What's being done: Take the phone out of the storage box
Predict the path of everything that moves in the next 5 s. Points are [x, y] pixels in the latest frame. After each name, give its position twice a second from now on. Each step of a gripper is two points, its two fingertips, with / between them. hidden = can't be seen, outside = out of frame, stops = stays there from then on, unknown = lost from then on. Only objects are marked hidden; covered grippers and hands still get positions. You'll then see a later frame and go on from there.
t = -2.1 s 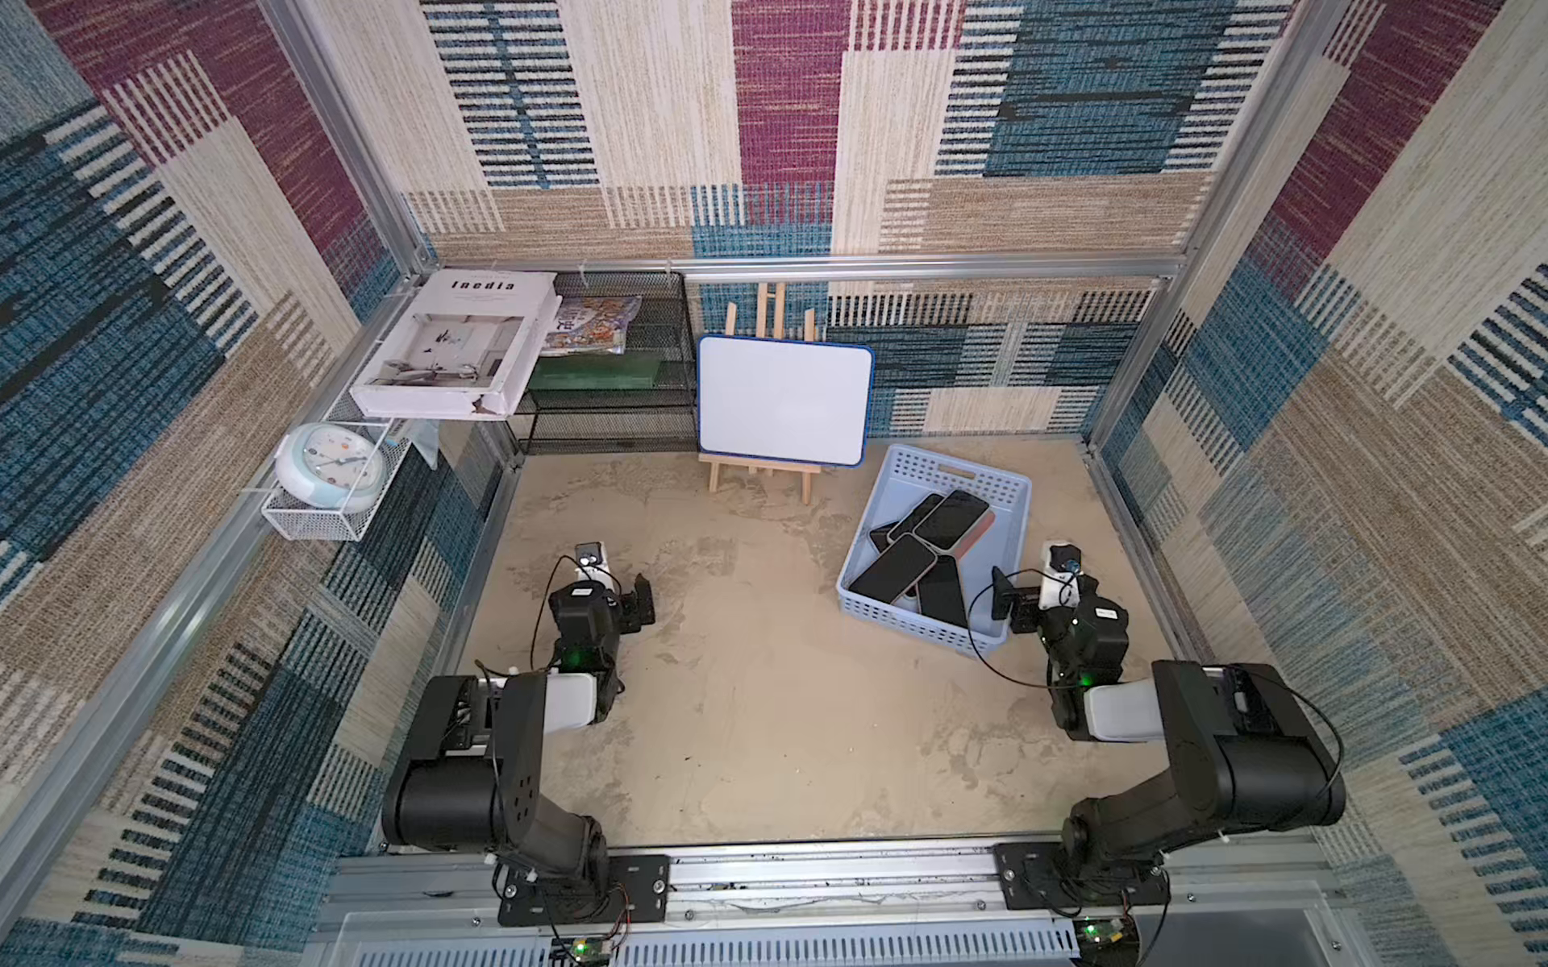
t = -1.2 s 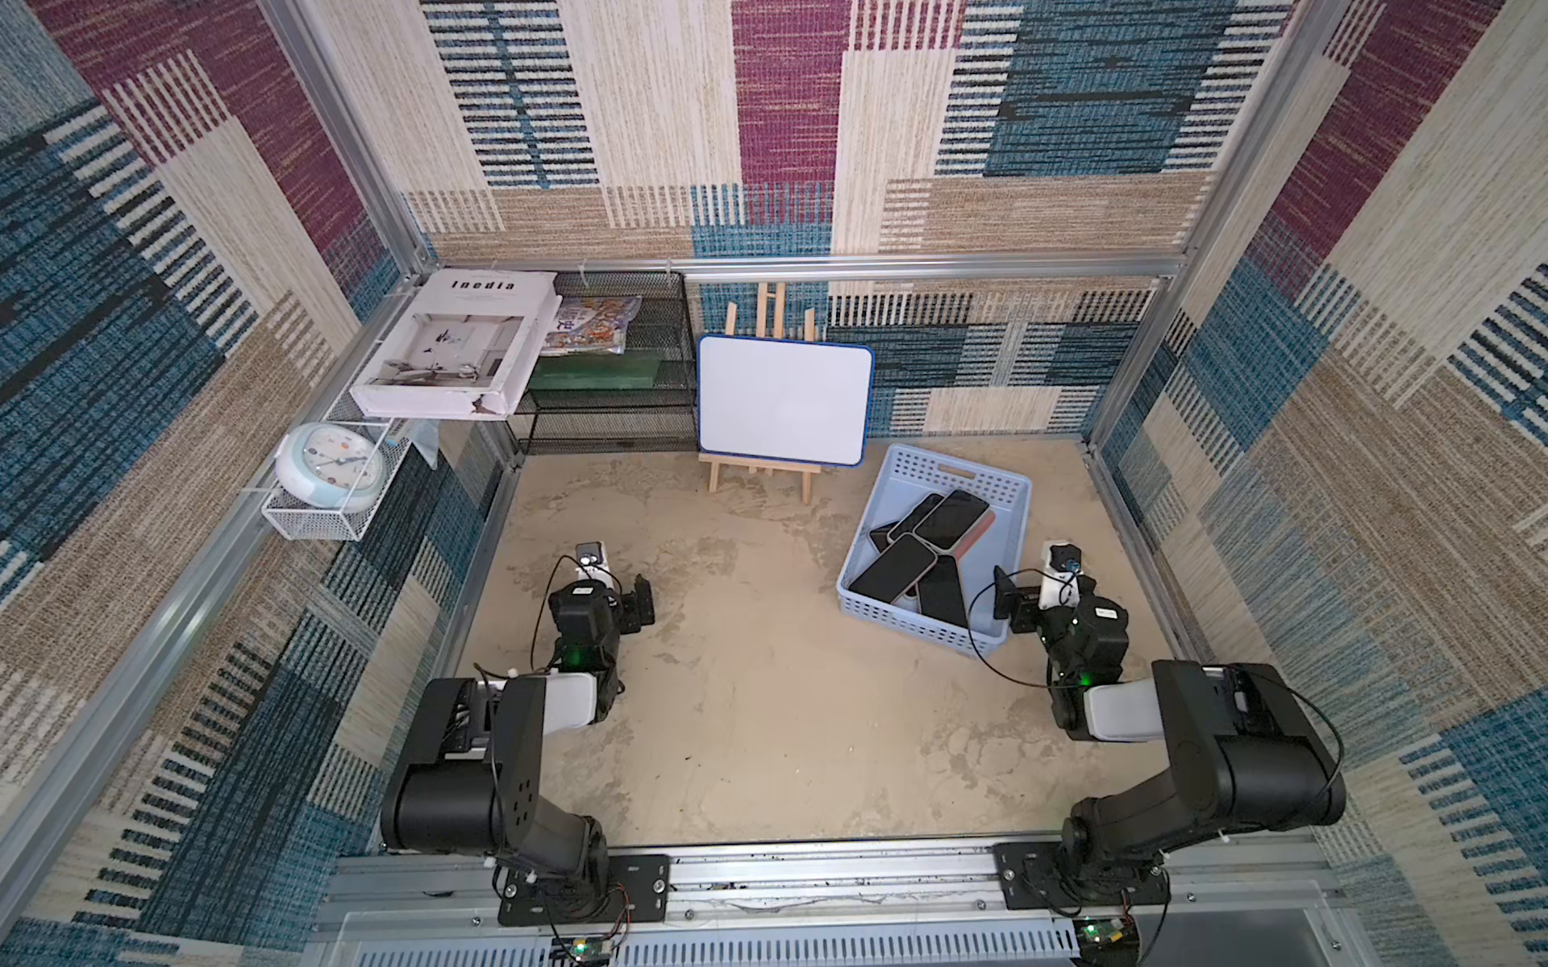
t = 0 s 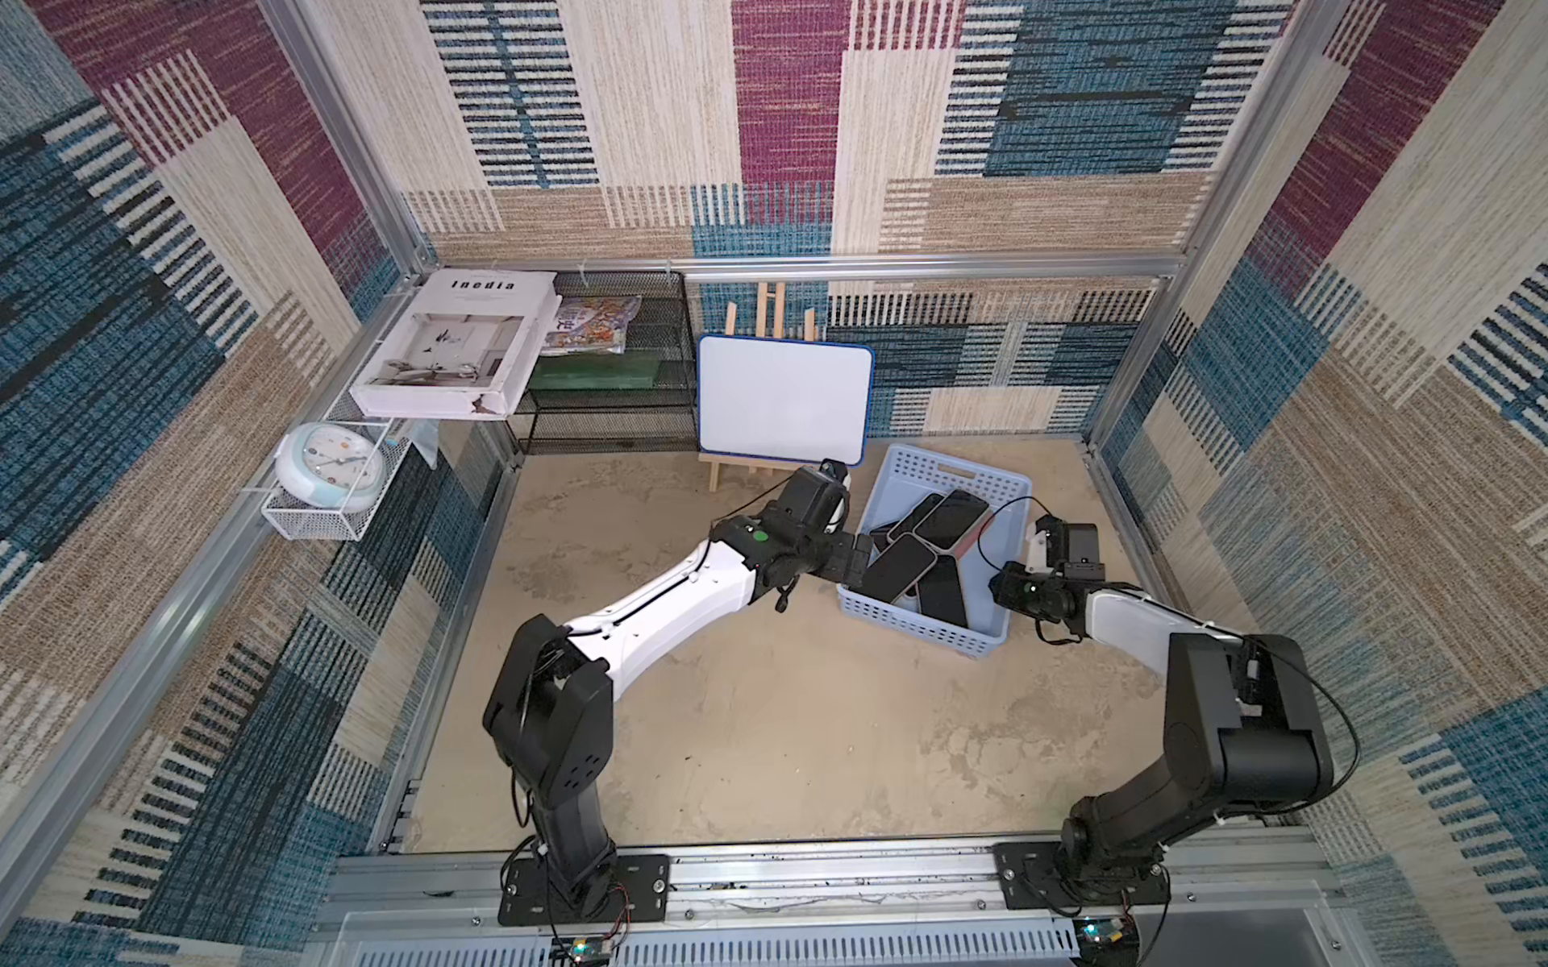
light blue plastic basket: [936, 546] [938, 577] stops
black phone: [895, 568] [897, 608] [897, 616] [897, 616] [897, 616] [857, 613] [754, 603] [677, 616] [654, 620] stops
black phone with grey edge: [951, 520] [949, 546] stops
black phone with white edge: [919, 525] [919, 553] hidden hidden hidden hidden [919, 558] stops
black phone with pink edge: [941, 592] [949, 623] stops
black phone: [905, 556] [905, 590] stops
pink phone: [958, 532] [956, 558] stops
robot's left gripper: [807, 535]/[866, 554] [864, 525]/[920, 546] [901, 564]/[954, 592] [886, 591]/[937, 624] [887, 598]/[928, 624] [890, 566]/[935, 592] [786, 514]/[838, 528] [650, 603]/[699, 602] [633, 607]/[679, 605] [626, 606]/[685, 604] [640, 570]/[704, 566]
robot's right gripper: [991, 584]/[1008, 590] [999, 599]/[1027, 610] [1006, 586]/[1050, 605] [1002, 583]/[1052, 604] [1003, 583]/[1053, 603] [1006, 582]/[1055, 603] [1006, 581]/[1053, 599] [994, 560]/[1038, 574] [961, 547]/[1004, 564] [944, 546]/[975, 563] [945, 552]/[966, 569]

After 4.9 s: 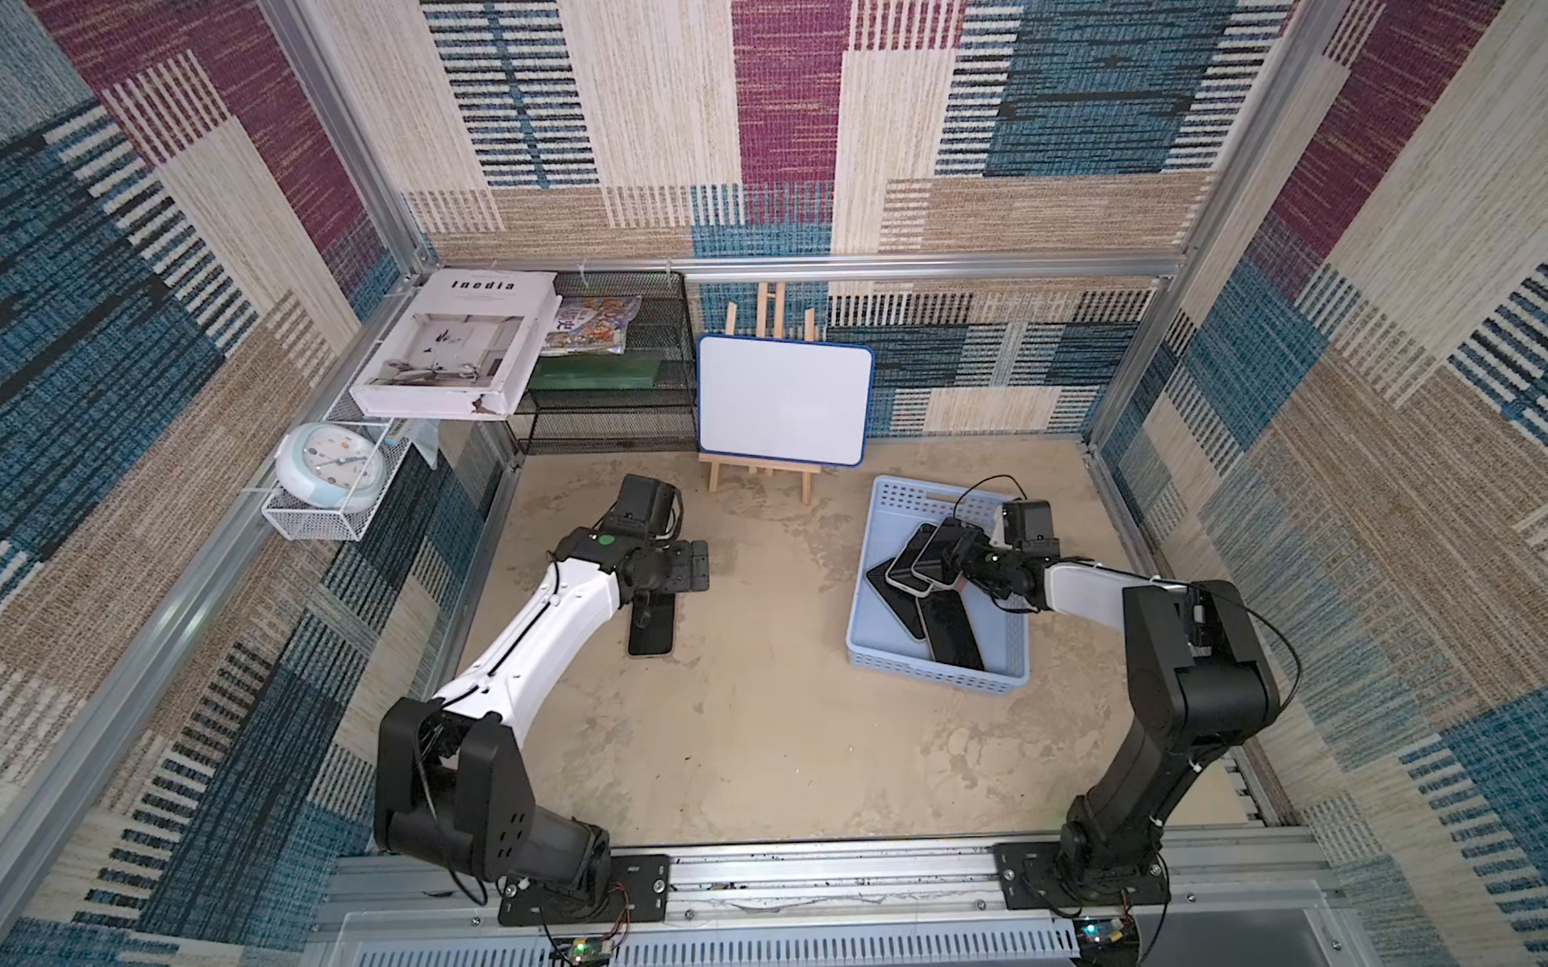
black phone with grey edge: [943, 551] [933, 544] [931, 544] [931, 544] [925, 542] [924, 533] [926, 532] [872, 566] [850, 575] [818, 574] [755, 580]
robot's left gripper: [636, 573]/[700, 569] [652, 580]/[714, 573] [656, 581]/[718, 574] [656, 583]/[718, 575] [656, 584]/[718, 577] [665, 584]/[725, 577] [747, 566]/[792, 565] [801, 554]/[835, 563] [840, 555]/[851, 558] [832, 539]/[836, 540] [755, 581]/[760, 580]
robot's right gripper: [944, 551]/[968, 569] [948, 541]/[958, 550] [946, 529]/[968, 548] [941, 541]/[957, 555] [942, 538]/[950, 547] [940, 524]/[944, 528] [942, 516]/[946, 518] [883, 550]/[884, 550] [863, 554]/[864, 554] [870, 528]/[881, 533] [922, 543]/[954, 550]

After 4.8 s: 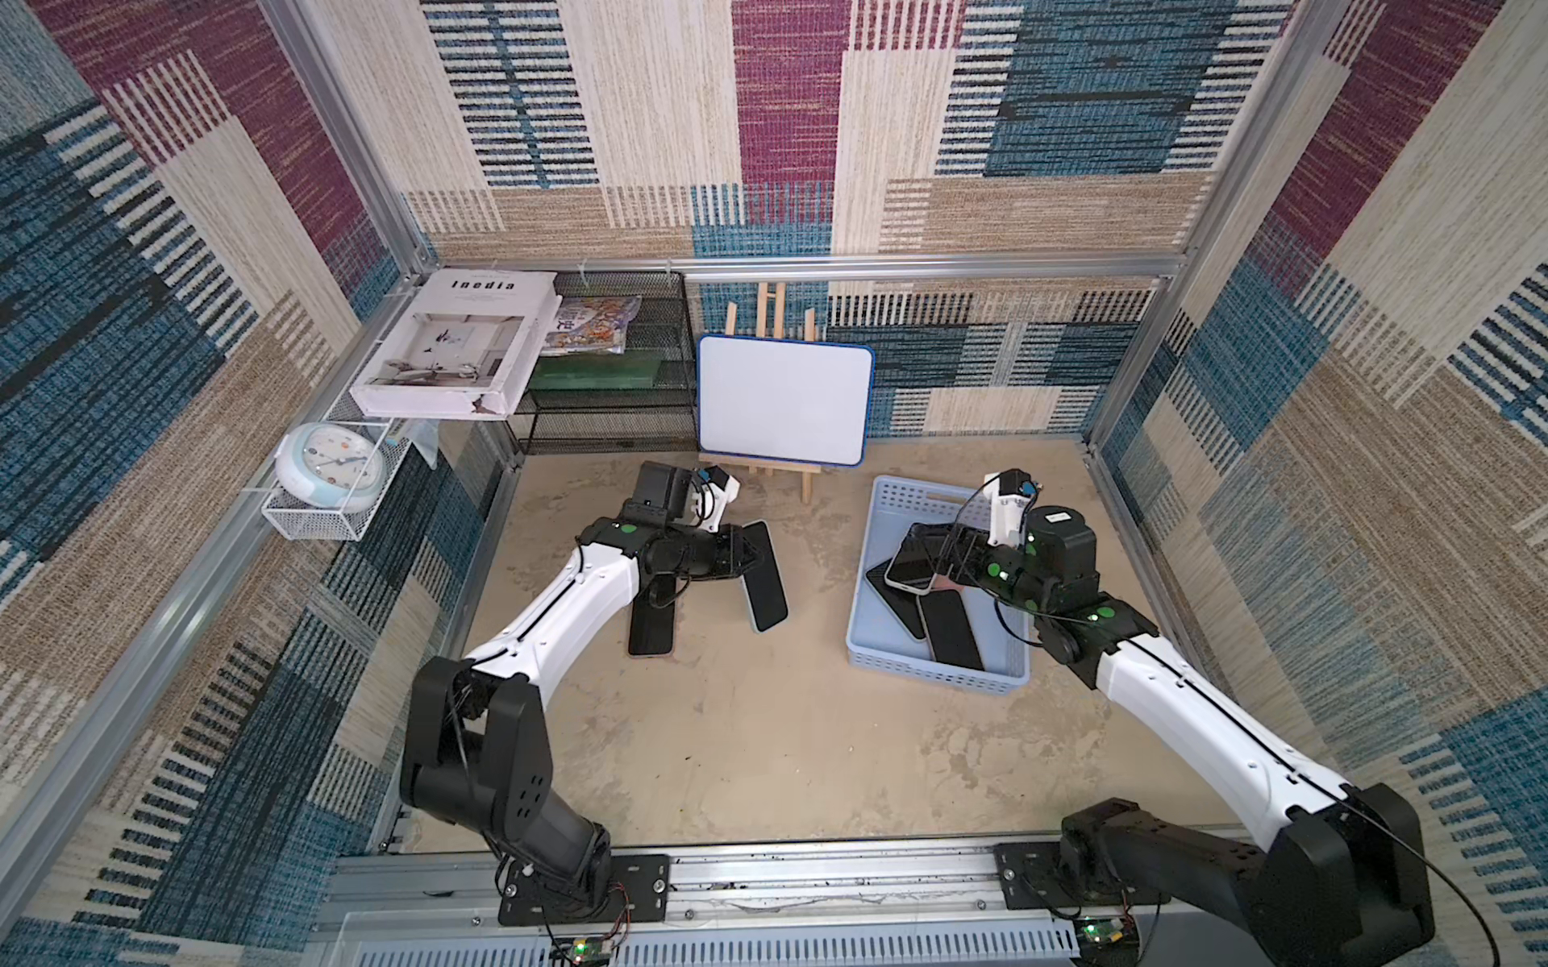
black phone with grey edge: [762, 575] [741, 590] [720, 604] [710, 614] stops
robot's left gripper: [759, 560]/[765, 559] [730, 593]/[735, 592] [717, 593]/[721, 592] [687, 606]/[711, 596] [673, 559]/[712, 563] [779, 570]/[817, 580] [846, 578]/[881, 589] stops
robot's right gripper: [917, 530]/[947, 537] [926, 561]/[958, 567] [931, 571]/[961, 578] [934, 571]/[963, 577] [944, 559]/[975, 565] [941, 567]/[969, 577] [926, 567]/[949, 582] [918, 550]/[936, 566] [920, 548]/[926, 554] [911, 541]/[918, 548] [904, 537]/[911, 545]

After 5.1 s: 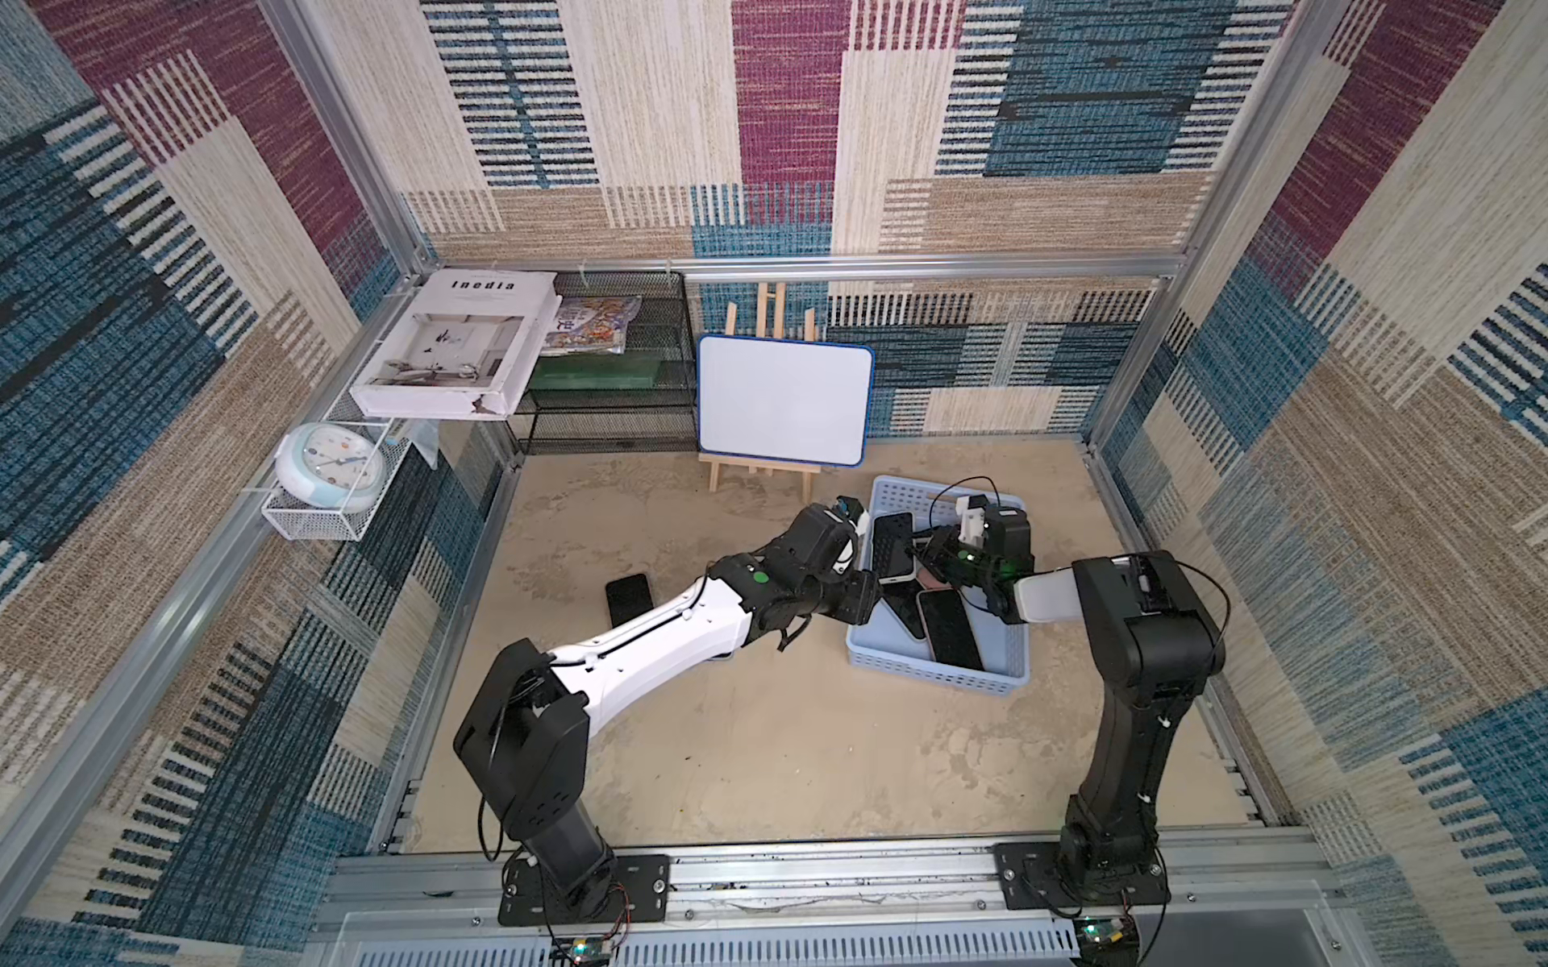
black phone with white edge: [893, 544] [897, 541] [921, 529] [908, 566] [893, 587] [886, 588] [802, 583] [766, 587] [779, 603] [770, 608] [767, 609]
robot's left gripper: [846, 583]/[881, 593] [843, 584]/[878, 595] [834, 589]/[869, 600] [838, 604]/[872, 616] [879, 608]/[899, 619] [898, 616]/[900, 617] [791, 583]/[798, 583] [758, 618]/[765, 618] [775, 623]/[781, 623] [740, 620]/[766, 620] [716, 579]/[764, 586]
robot's right gripper: [903, 536]/[911, 546] [894, 539]/[898, 544] [926, 521]/[931, 524] [911, 565]/[914, 565] [896, 582]/[896, 580] [898, 579]/[897, 574] [918, 535]/[947, 539] [926, 561]/[960, 565] [941, 567]/[976, 571] stops

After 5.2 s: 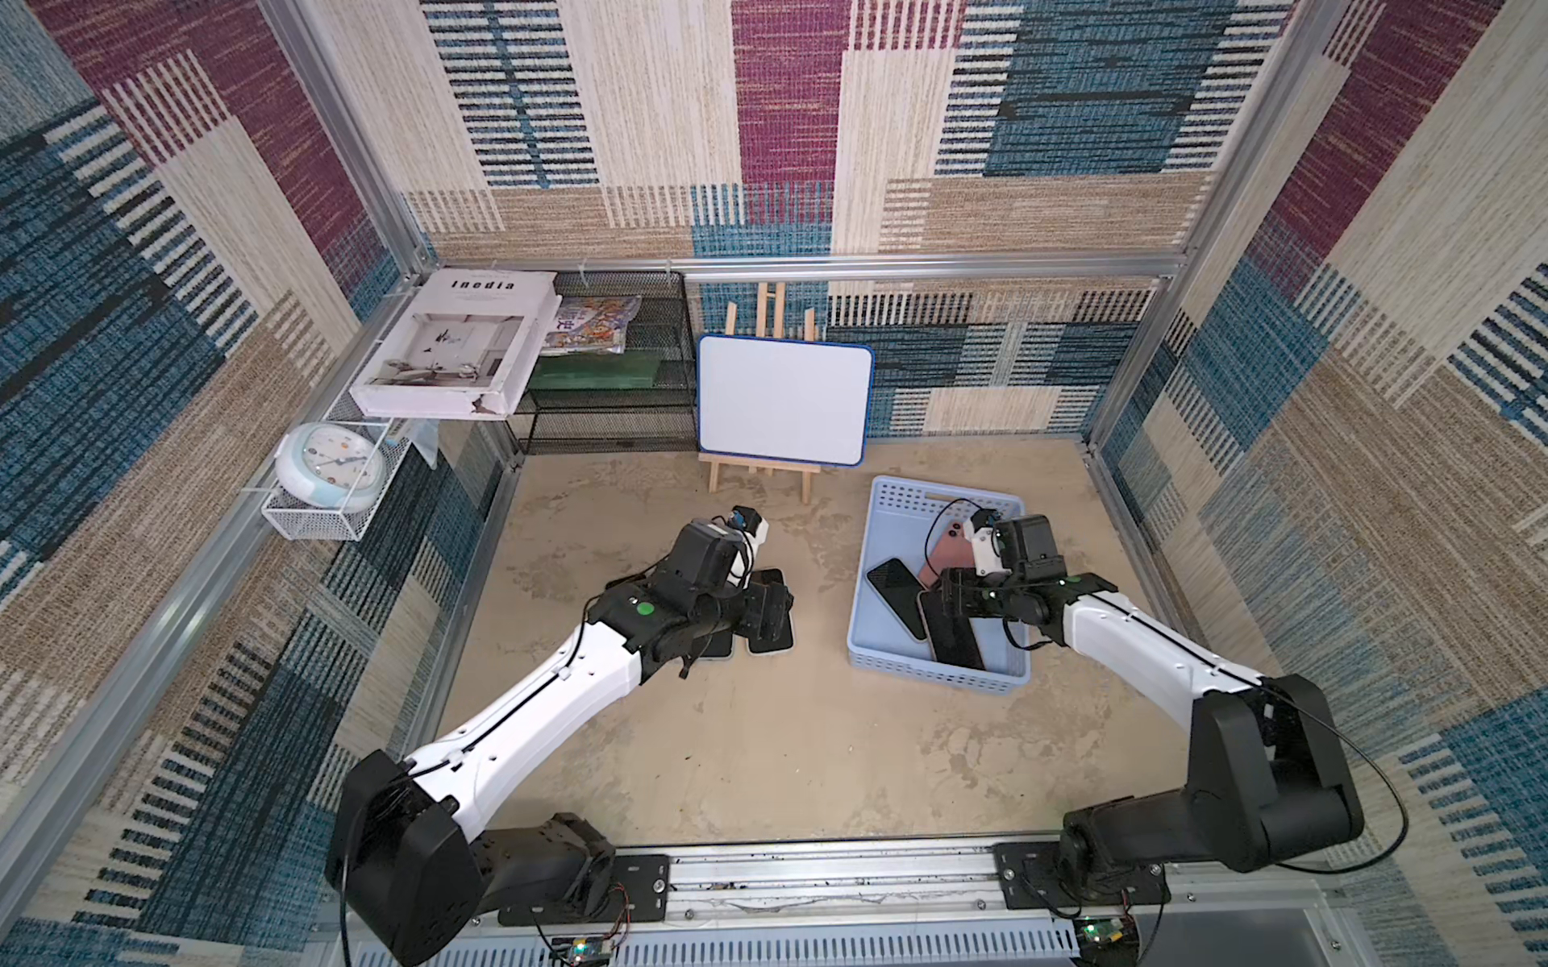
black phone with pink edge: [951, 629] [951, 629] [953, 628] [955, 599] [929, 547] [893, 553] [884, 560] [817, 585] [687, 633] [624, 651] [589, 620]
robot's left gripper: [741, 588]/[790, 602] [757, 593]/[807, 613] [753, 597]/[802, 618] [756, 593]/[805, 614] [818, 590]/[861, 617] [857, 582]/[897, 602] [877, 581]/[888, 586] [795, 590]/[802, 591] [681, 654]/[689, 652] [625, 667]/[632, 664] [592, 638]/[599, 634]
robot's right gripper: [932, 590]/[973, 591] [919, 609]/[975, 604] [916, 612]/[960, 608] [929, 564]/[975, 562] [894, 507]/[937, 504] [856, 517]/[896, 512] [860, 521]/[901, 516] [898, 535]/[953, 537] [903, 579]/[953, 581] stops

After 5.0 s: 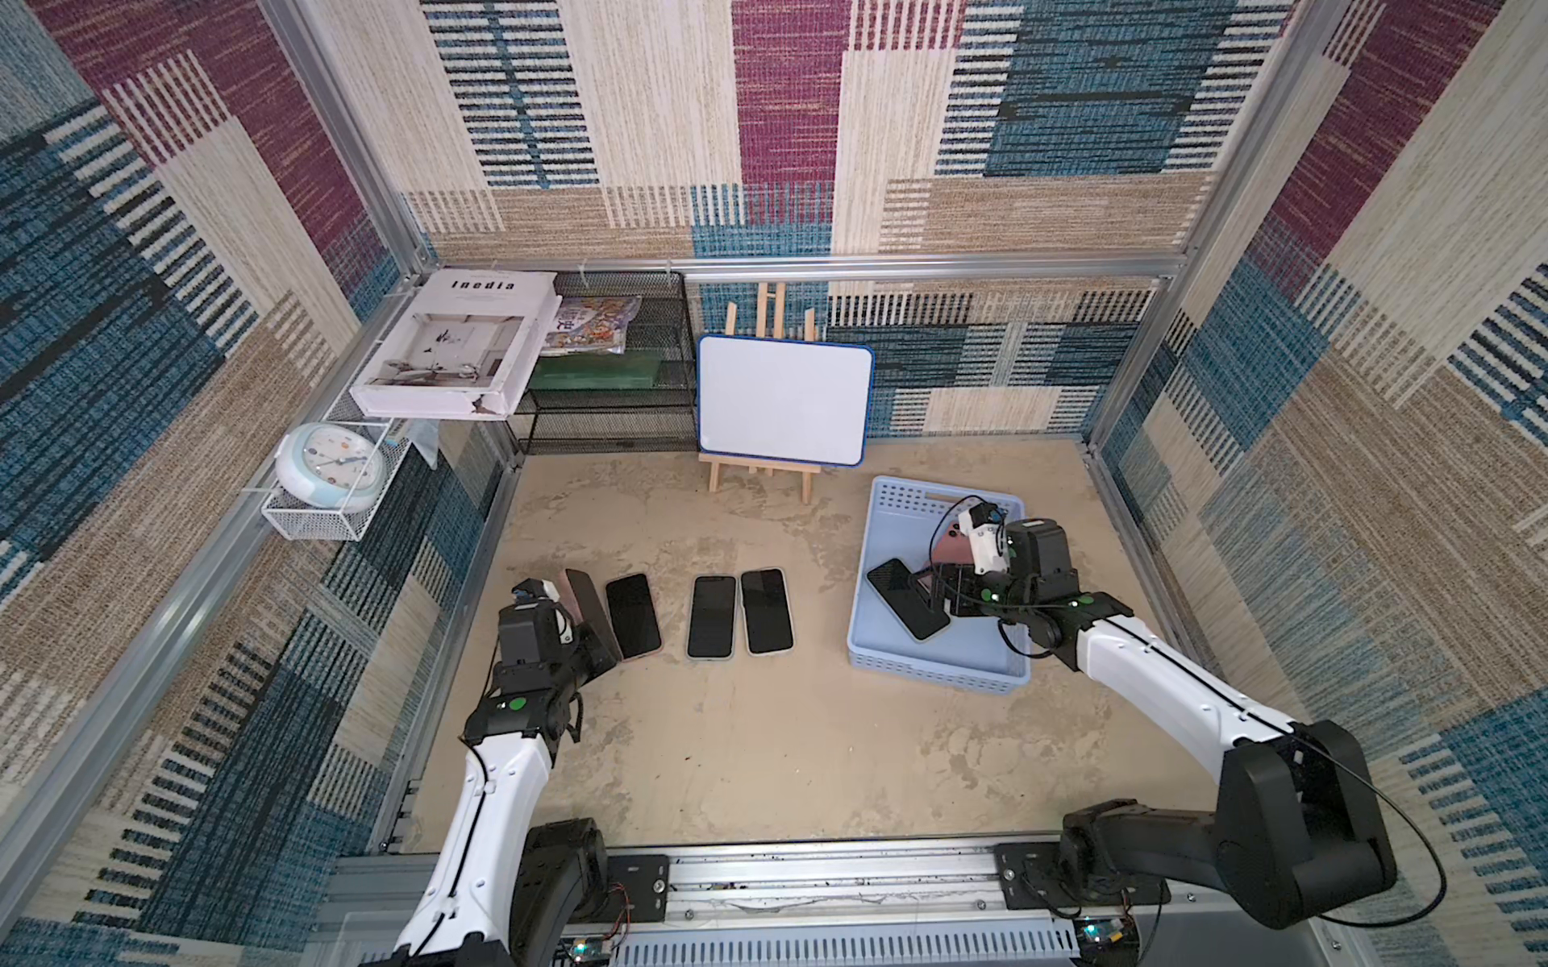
black phone with pink edge: [590, 621] [566, 600] [569, 599] [571, 610] stops
robot's left gripper: [593, 638]/[599, 634] [571, 618]/[578, 614] [575, 612]/[582, 608] [573, 623]/[589, 616] [551, 626]/[575, 616] [596, 591]/[644, 582] [740, 573]/[785, 581] [802, 600]/[844, 610] [787, 606]/[831, 616] [768, 604]/[814, 614] [768, 599]/[815, 608]
robot's right gripper: [910, 579]/[955, 581] [908, 583]/[950, 584] [910, 581]/[952, 582] [911, 580]/[952, 582] [911, 580]/[951, 582] [917, 578]/[964, 581] [915, 580]/[961, 577] [874, 576]/[915, 552] [868, 594]/[908, 566] [878, 591]/[910, 569] [895, 557]/[933, 539]

